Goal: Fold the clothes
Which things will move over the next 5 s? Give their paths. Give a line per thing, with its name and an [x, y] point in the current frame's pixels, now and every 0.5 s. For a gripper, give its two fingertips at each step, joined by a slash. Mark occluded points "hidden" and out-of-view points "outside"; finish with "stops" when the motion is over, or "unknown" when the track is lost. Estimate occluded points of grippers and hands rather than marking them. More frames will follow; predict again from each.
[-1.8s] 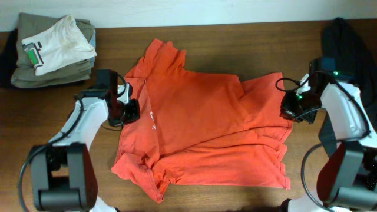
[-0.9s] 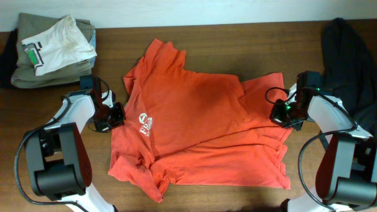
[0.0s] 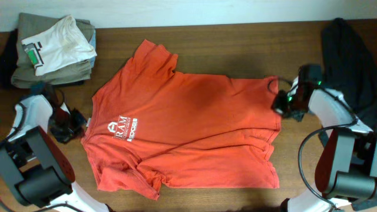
orange T-shirt: [180, 125] [180, 125] [180, 125] [180, 125] [180, 125] [180, 125] [180, 124] [180, 124] [185, 115] [194, 108] [195, 121]
robot's left gripper: [84, 134]/[84, 134] [102, 70]/[127, 64] [126, 48]/[151, 51] [132, 49]/[154, 53] [137, 47]/[152, 51] [145, 47]/[145, 47] [143, 47]/[143, 47] [143, 48]/[143, 48] [139, 33]/[139, 33] [124, 29]/[124, 29] [122, 64]/[122, 64]
robot's right gripper: [275, 110]/[275, 110] [274, 77]/[292, 87] [272, 89]/[291, 98] [261, 93]/[280, 100] [261, 94]/[280, 100] [268, 81]/[287, 86] [269, 81]/[281, 84] [272, 80]/[275, 80] [287, 54]/[288, 54] [299, 59]/[299, 59] [296, 77]/[296, 77]

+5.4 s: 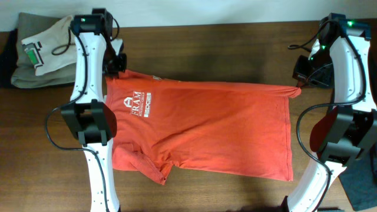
robot's left gripper: [118, 79]/[118, 79] [111, 96]/[111, 96] [102, 107]/[120, 106] [114, 90]/[126, 90] [127, 97]/[139, 97] [127, 97]/[139, 97] [126, 97]/[138, 97] [110, 100]/[126, 99] [110, 89]/[118, 88] [128, 103]/[128, 103] [129, 102]/[129, 102]
robot's right gripper: [298, 87]/[298, 87] [291, 99]/[291, 99] [280, 95]/[304, 105] [269, 90]/[289, 98] [261, 94]/[279, 99] [273, 102]/[279, 104] [279, 108]/[279, 108] [278, 118]/[286, 120] [269, 111]/[293, 117] [270, 102]/[270, 102] [269, 99]/[269, 99]

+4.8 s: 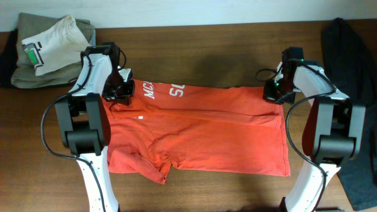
orange T-shirt: [193, 127] [193, 124] [196, 107] stops
robot's left gripper: [128, 103]/[128, 103] [130, 87]/[130, 87] [134, 66]/[135, 66] [106, 33]/[133, 28] [84, 63]/[118, 57] [86, 98]/[121, 94] [116, 122]/[133, 121] [127, 129]/[137, 129] [127, 124]/[127, 124] [121, 125]/[121, 125] [122, 125]/[122, 125]
robot's right gripper: [268, 101]/[268, 101] [273, 88]/[273, 88] [286, 78]/[286, 78] [306, 34]/[332, 46] [299, 26]/[329, 39] [295, 98]/[329, 111] [269, 125]/[295, 136] [267, 124]/[294, 135] [268, 122]/[294, 135] [268, 136]/[292, 152] [286, 141]/[303, 153]

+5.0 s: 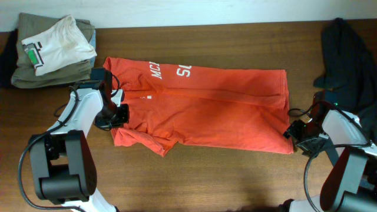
orange T-shirt: [195, 105] [195, 106] [195, 105] [195, 97] [195, 93] [195, 91] stops
robot's left gripper: [122, 125]/[122, 125] [122, 124]/[122, 124] [120, 119]/[120, 119] [121, 93]/[121, 93] [116, 73]/[116, 73] [118, 64]/[118, 64] [102, 60]/[128, 57] [120, 74]/[128, 73] [134, 96]/[137, 96] [131, 97]/[133, 97] [131, 97]/[133, 97]
robot's right gripper: [286, 141]/[303, 153] [289, 145]/[295, 150] [291, 146]/[291, 146] [290, 123]/[291, 123] [293, 109]/[293, 110] [283, 94]/[283, 94] [283, 86]/[303, 101] [271, 82]/[290, 93] [251, 96]/[265, 105] [251, 98]/[265, 107] [255, 88]/[269, 96]

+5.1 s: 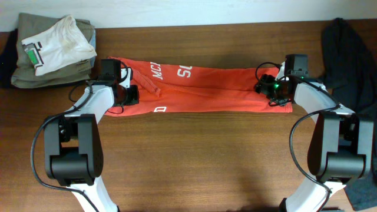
robot's left gripper: [131, 97]/[133, 97] [131, 97]/[135, 96] [131, 97]/[135, 96] [131, 97]/[135, 96] [131, 97]/[135, 96] [131, 97]/[135, 96] [133, 92]/[133, 92] [174, 99]/[174, 99] [176, 93]/[176, 93] [162, 81]/[162, 81] [130, 63]/[136, 63]
robot's right gripper: [255, 87]/[269, 95] [280, 93]/[298, 105] [280, 94]/[290, 100] [279, 93]/[293, 101] [285, 94]/[286, 95] [280, 74]/[296, 83] [285, 79]/[296, 86] [266, 87]/[270, 88] [264, 99]/[267, 101] [268, 104]/[271, 105] [276, 107]/[276, 107]

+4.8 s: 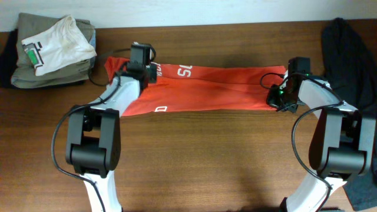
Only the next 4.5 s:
orange T-shirt: [195, 87] [199, 88] [199, 88] [199, 88] [199, 88] [199, 88] [199, 88] [199, 88] [205, 88] [217, 88]
robot's left gripper: [141, 67]/[143, 67] [122, 71]/[141, 73] [133, 97]/[158, 99] stops
robot's right gripper: [272, 105]/[273, 105] [282, 93]/[294, 100] [291, 87]/[314, 98] [274, 87]/[291, 94] [277, 85]/[283, 88] [285, 79]/[296, 84] [285, 80]/[309, 86] [277, 87]/[291, 92] [272, 94]/[273, 94] [297, 84]/[297, 84]

